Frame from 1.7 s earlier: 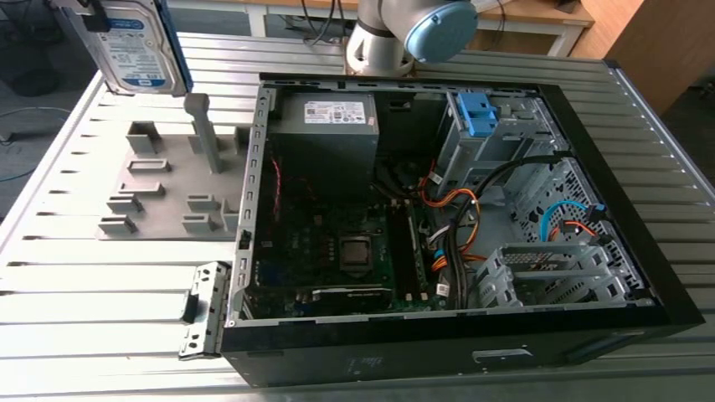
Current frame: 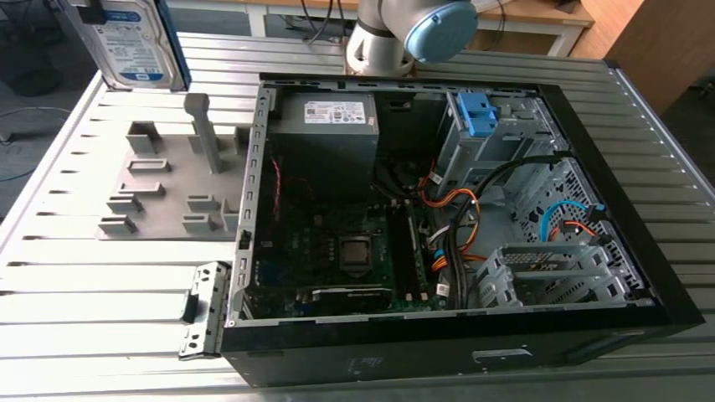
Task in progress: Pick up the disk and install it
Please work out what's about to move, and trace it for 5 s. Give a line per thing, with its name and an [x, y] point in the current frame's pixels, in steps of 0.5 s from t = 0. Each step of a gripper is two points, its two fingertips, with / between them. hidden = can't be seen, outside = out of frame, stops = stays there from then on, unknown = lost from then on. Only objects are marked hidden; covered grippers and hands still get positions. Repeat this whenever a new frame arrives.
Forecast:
hard disk drive: [132, 40] [131, 39] [130, 37] [129, 36] [128, 34] [128, 32] [126, 30] [126, 29] stops
gripper: [107, 12]/[100, 24] [105, 9]/[98, 21] [104, 5]/[97, 18] [103, 3]/[95, 15] outside/[94, 12] outside/[92, 8] outside/[90, 5] outside/[88, 1] outside outside outside

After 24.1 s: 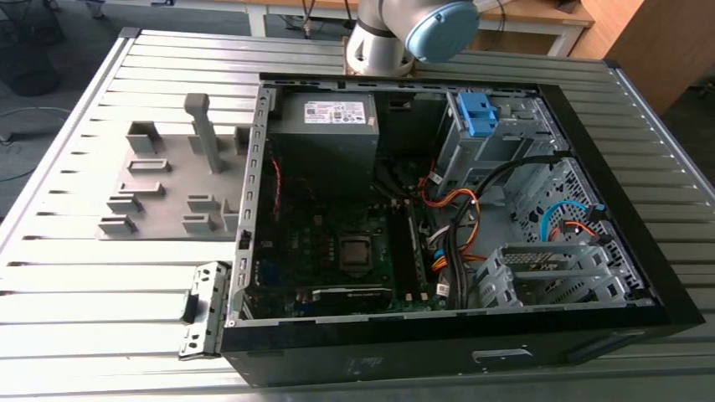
hard disk drive: [123, 1] [124, 1] [126, 1] [128, 1] [131, 1] [134, 1] [138, 2] [143, 2] [149, 2] [154, 2] [159, 3]

